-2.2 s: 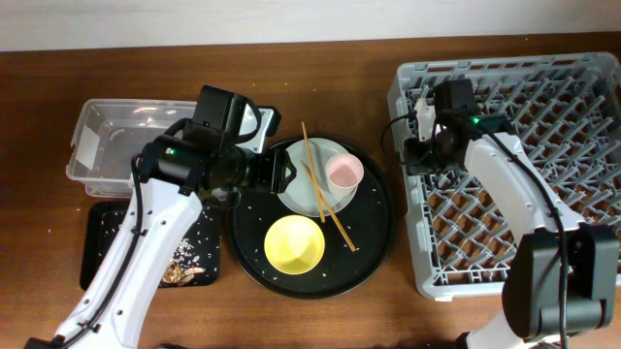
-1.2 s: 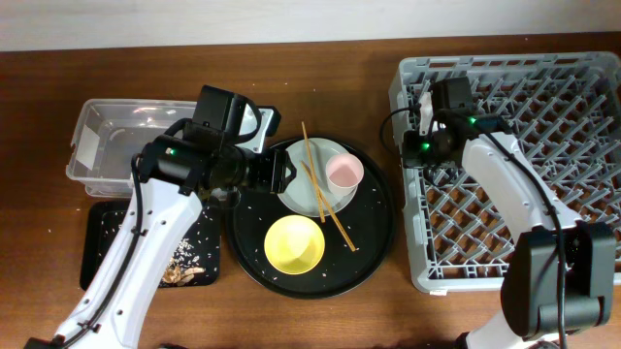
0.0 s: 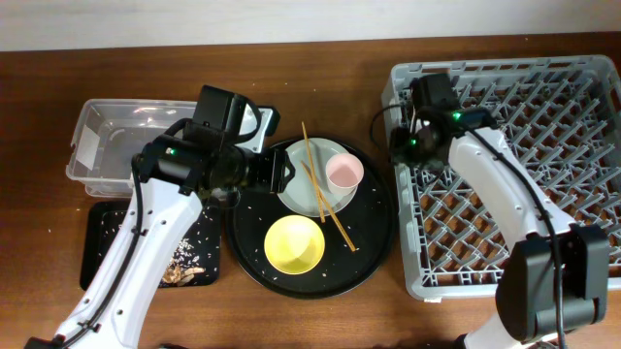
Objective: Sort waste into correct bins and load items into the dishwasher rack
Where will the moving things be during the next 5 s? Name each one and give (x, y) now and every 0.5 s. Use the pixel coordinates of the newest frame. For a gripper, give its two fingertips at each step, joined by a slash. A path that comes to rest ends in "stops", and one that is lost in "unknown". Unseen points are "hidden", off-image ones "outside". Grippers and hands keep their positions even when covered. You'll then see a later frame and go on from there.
pink cup: (343, 174) (343, 174) (343, 158) (342, 142) (341, 126) (338, 124) (337, 126) (343, 131) (343, 134) (341, 135) (355, 126)
robot's left gripper: (265, 170)/(293, 173) (291, 156)/(318, 158) (318, 169)/(337, 169) (326, 175)/(326, 175) (322, 125)/(322, 125) (315, 117)/(315, 117) (324, 120)/(324, 120) (331, 125)/(331, 125) (332, 131)/(332, 131) (329, 141)/(330, 141) (297, 124)/(300, 123)
robot's right gripper: (390, 152)/(418, 156) (408, 122)/(456, 130) (426, 126)/(474, 137) (426, 126)/(475, 135) (409, 127)/(445, 123) (388, 143)/(392, 112) (358, 165)/(355, 129) (354, 160)/(351, 130) (353, 154)/(351, 132) (352, 151)/(350, 129) (358, 145)/(357, 124)

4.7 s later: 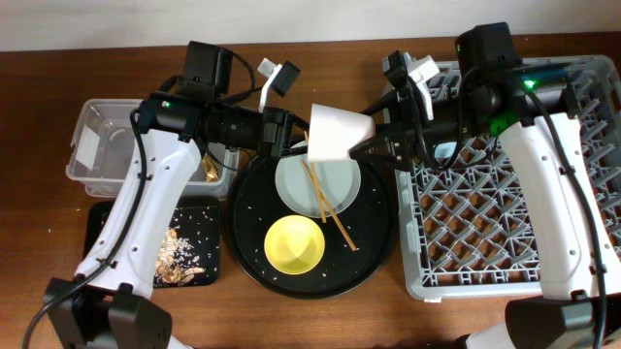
pink cup: (341, 134) (364, 120) (433, 151) (466, 171) (462, 177) stops
robot's left gripper: (329, 142)/(331, 142) (273, 117)/(278, 114) (267, 139)/(286, 135) (259, 148)/(295, 145) (258, 149)/(295, 145) (229, 143)/(269, 135) (157, 151)/(200, 130) stops
robot's right gripper: (352, 151)/(349, 128) (378, 134)/(384, 121) (445, 151)/(470, 153) (456, 173)/(480, 176) (446, 178)/(483, 182) (424, 160)/(457, 162) (321, 164)/(347, 154) (311, 178)/(331, 169) (305, 169)/(328, 160) (300, 165)/(320, 158) (306, 169)/(314, 166)

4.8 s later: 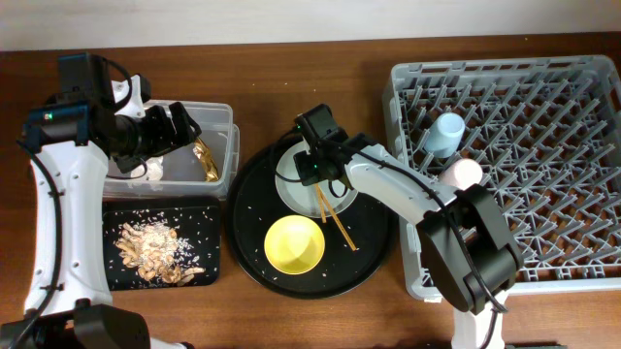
wooden chopstick: (313, 172) (314, 172) (315, 172) (368, 165) (420, 158) (415, 169) (415, 166) (415, 163) stops
wooden chopstick: (328, 206) (332, 204) (336, 203) (334, 203) (333, 203) (333, 203) (333, 203) (333, 203) (333, 203) (333, 199) (332, 192)
robot's right gripper: (302, 167)/(317, 162) (309, 173)/(316, 170) (313, 173)/(314, 173) (322, 156)/(323, 156) (417, 156)/(417, 156) (409, 164)/(414, 163) (399, 148)/(419, 147) (328, 176)/(350, 168) (325, 204)/(343, 196) (331, 205)/(339, 201) (331, 199)/(332, 199)

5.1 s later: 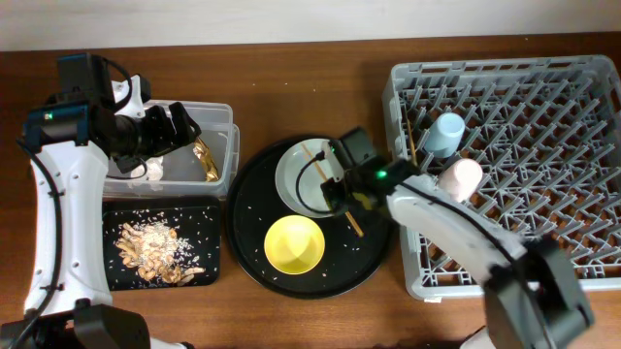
wooden chopstick: (332, 190) (419, 167) (420, 175) (420, 183) (420, 190) stops
yellow bowl: (294, 244) (294, 244) (294, 244) (294, 244) (294, 244) (294, 244) (294, 244) (298, 232) (308, 201) hidden hidden
robot's right gripper: (332, 193)/(333, 193) (416, 170)/(417, 170) (419, 180)/(420, 180) (416, 180)/(427, 179) (367, 190)/(380, 187) (304, 225)/(318, 216) (309, 232)/(324, 223) (318, 235)/(320, 233) (321, 200)/(321, 200) (454, 122)/(454, 122) (610, 91)/(611, 91)

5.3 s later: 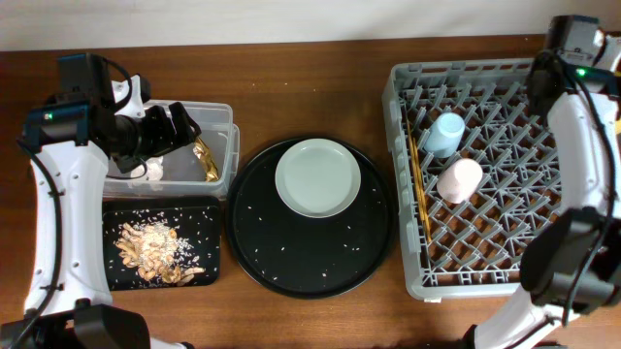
yellow bowl: (606, 120) (582, 116) (553, 112) (519, 124) stops
pale grey plate: (317, 177) (317, 177) (317, 177) (317, 177) (317, 177) (317, 177) (317, 177) (317, 177) (317, 177) (315, 170) (374, 140)
robot's right gripper: outside (574, 104)/(574, 103) (547, 103)/(552, 102) (493, 105)/(515, 97) (392, 107)/(416, 101) (318, 142)/(357, 133) (346, 152)/(360, 149) (351, 174)/(364, 172) (355, 176)/(360, 175) (353, 176)/(353, 176) (404, 116)/(404, 116)

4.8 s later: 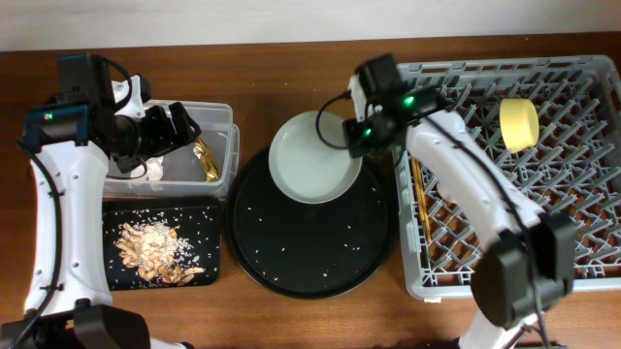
pale grey plate: (315, 157) (463, 115) (529, 134) (524, 140) (514, 137) (504, 127) stops
robot's right gripper: (356, 141)/(356, 141) (522, 100)/(522, 100) (581, 109)/(581, 109) (575, 112)/(575, 112) (555, 114)/(558, 113) (520, 112)/(545, 102) (499, 117)/(554, 98) (442, 106)/(495, 99) (433, 106)/(484, 100) (462, 102)/(524, 92) (536, 239)/outside

